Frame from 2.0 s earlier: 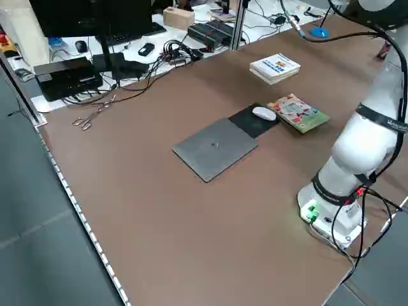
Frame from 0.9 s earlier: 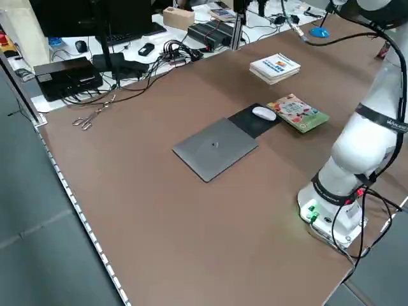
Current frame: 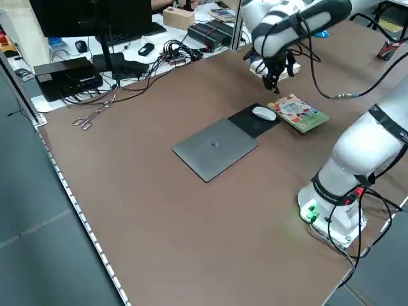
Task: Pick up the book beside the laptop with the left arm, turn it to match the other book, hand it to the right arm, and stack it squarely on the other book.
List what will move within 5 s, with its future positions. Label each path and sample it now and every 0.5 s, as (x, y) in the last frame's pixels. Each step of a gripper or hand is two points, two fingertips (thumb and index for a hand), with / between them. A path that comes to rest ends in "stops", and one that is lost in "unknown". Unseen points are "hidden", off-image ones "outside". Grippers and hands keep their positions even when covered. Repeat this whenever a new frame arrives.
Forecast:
green illustrated book: (298, 113) (298, 113) (298, 113) (298, 113) (298, 113) (298, 113) (298, 111) (295, 107) (293, 100) (288, 81) (279, 65)
black robot gripper: (274, 91)/(279, 93) (276, 103)/(280, 106) (278, 114)/(282, 120) (282, 117)/(285, 125) (286, 118)/(288, 125) (288, 118)/(289, 124) (290, 117)/(290, 121) (290, 112)/(291, 115) (290, 103)/(291, 106) (286, 80)/(288, 81) (276, 58)/(279, 58)

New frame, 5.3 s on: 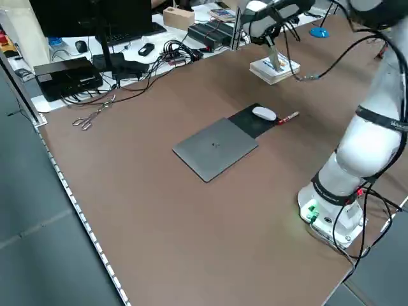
green illustrated book: (273, 55) (275, 56) (277, 56) (278, 57) (279, 58) (279, 59) (279, 59) (279, 59) (278, 59) (277, 61) (276, 63)
black robot gripper: (270, 45)/(273, 45) (270, 47)/(273, 46) (271, 49)/(273, 48) (271, 51)/(273, 50) (269, 54)/(271, 52) (267, 56)/(269, 54) (266, 57)/(268, 54) (266, 57)/(267, 53) (265, 54)/(267, 50) (265, 47)/(268, 43) (264, 40)/(268, 36)

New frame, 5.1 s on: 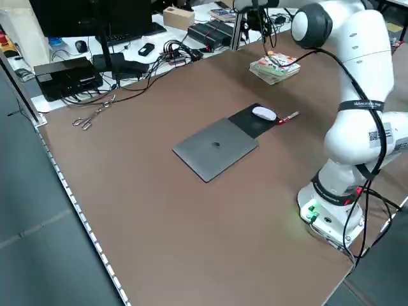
black robot gripper: (264, 38)/(268, 34) (261, 24)/(265, 22) (271, 21)/(275, 21) (287, 34)/(290, 36) (280, 47)/(283, 48) (276, 54)/(279, 56) (276, 55)/(279, 56) (277, 56)/(279, 57) (278, 56)/(281, 57) (280, 56)/(283, 58) (282, 57)/(284, 58)
human hand: outside outside outside (189, 2)/(188, 6) outside outside (164, 7)/(161, 11) (163, 8)/(160, 13) (163, 9)/(159, 14) stops

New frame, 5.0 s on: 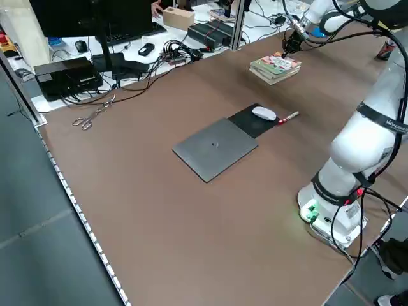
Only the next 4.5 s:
black robot gripper: (282, 57)/(284, 58) (282, 57)/(285, 58) (282, 57)/(285, 58) (282, 57)/(285, 58) (283, 54)/(285, 55) (284, 50)/(286, 51) (285, 45)/(287, 47) outside outside outside

